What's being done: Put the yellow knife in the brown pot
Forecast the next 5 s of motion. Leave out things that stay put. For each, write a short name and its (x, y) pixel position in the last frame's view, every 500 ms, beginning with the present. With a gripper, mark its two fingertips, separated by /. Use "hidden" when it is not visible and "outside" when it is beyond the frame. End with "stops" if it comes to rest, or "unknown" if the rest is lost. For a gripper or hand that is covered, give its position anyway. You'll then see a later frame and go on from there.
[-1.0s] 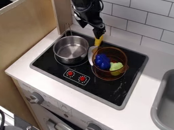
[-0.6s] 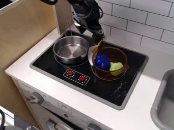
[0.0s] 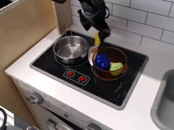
yellow-handled toy knife: (95, 49) (95, 49) (95, 49) (94, 50) (93, 51) (92, 52) (92, 51) (93, 49) (91, 46) (88, 42) (92, 42)
black robot gripper: (87, 30)/(101, 43) (92, 33)/(105, 44) (93, 35)/(106, 46) (94, 36)/(107, 46) (95, 37)/(107, 46) (96, 39)/(107, 46) (97, 38)/(107, 45) (98, 38)/(107, 43) (97, 36)/(106, 42) (95, 33)/(104, 39) (97, 32)/(108, 38)

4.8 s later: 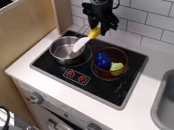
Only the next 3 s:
yellow-handled toy knife: (87, 39) (98, 49) (106, 63) (108, 72) (108, 74) stops
black robot gripper: (93, 29)/(103, 35) (101, 36)/(113, 42) (106, 40)/(120, 48) (105, 41)/(123, 51) (98, 38)/(117, 49) (84, 31)/(101, 43) (70, 27)/(86, 42)

